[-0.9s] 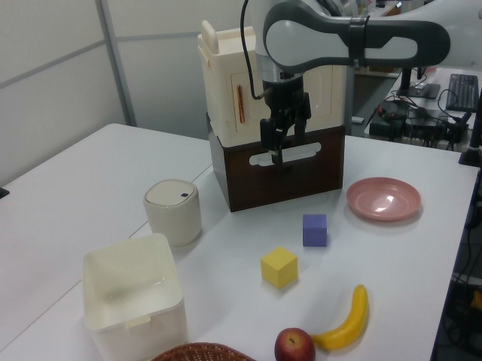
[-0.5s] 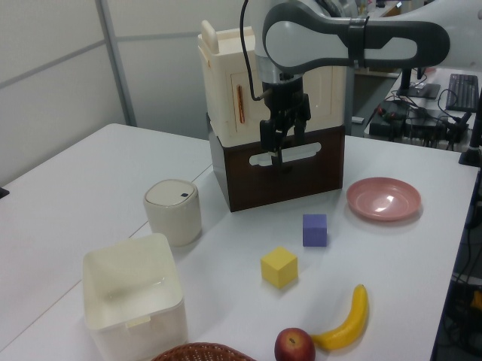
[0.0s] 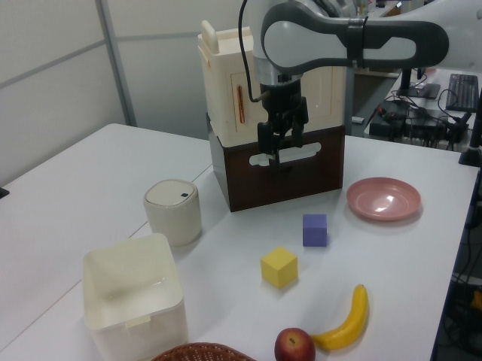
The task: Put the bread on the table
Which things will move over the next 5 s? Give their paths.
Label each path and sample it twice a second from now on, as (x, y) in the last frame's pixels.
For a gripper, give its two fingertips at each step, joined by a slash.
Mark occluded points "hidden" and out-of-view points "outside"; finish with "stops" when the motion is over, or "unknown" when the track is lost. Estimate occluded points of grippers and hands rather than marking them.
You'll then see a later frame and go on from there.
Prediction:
bread roll: hidden hidden hidden hidden hidden hidden hidden hidden (167, 359) (176, 342) (216, 271)
gripper: (298, 147)/(276, 167) (270, 179)/(252, 202) (250, 221)/(235, 251) (227, 296)/(215, 337) (200, 328)/outside (184, 348)/outside outside outside outside (191, 320)/(204, 343) (236, 249)/(241, 267)

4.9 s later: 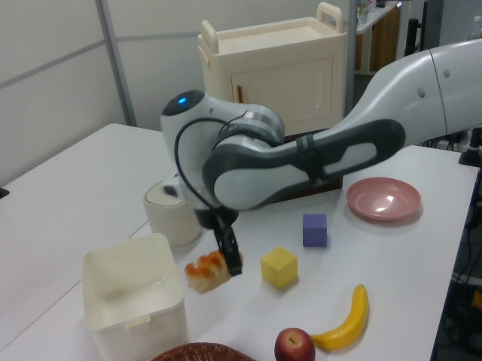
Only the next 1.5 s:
bread roll: (213, 271) (230, 272) (228, 265) (225, 263)
gripper: (229, 258)/(235, 277) (254, 226)/(258, 249) (257, 212)/(260, 238) (286, 165)/(283, 190)

